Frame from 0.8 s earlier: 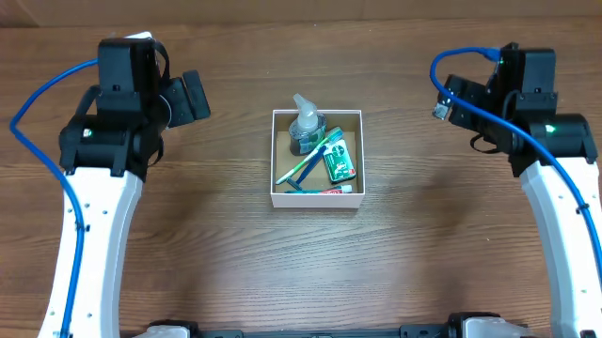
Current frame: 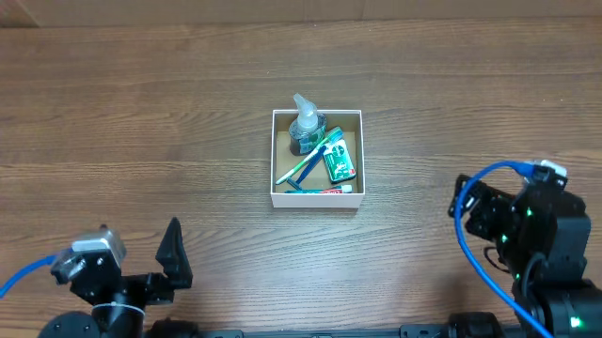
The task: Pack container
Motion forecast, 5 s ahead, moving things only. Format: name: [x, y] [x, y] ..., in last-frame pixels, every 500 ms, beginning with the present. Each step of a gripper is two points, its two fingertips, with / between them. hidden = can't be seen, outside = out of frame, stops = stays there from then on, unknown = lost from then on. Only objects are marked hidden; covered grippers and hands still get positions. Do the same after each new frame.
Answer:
robot's left gripper: [112, 226]/[176, 219] [132, 252]/[190, 243] [133, 257]/[190, 248] [133, 257]/[190, 248] [133, 257]/[190, 248] [133, 257]/[190, 248] [133, 257]/[190, 248] [133, 257]/[190, 248] [128, 231]/[186, 222] [133, 194]/[191, 190] [142, 192]/[196, 189]
robot's right gripper: [461, 180]/[511, 199] [468, 181]/[520, 202] [469, 181]/[521, 202] [461, 184]/[514, 190] [447, 181]/[500, 179] [430, 193]/[480, 190] stops

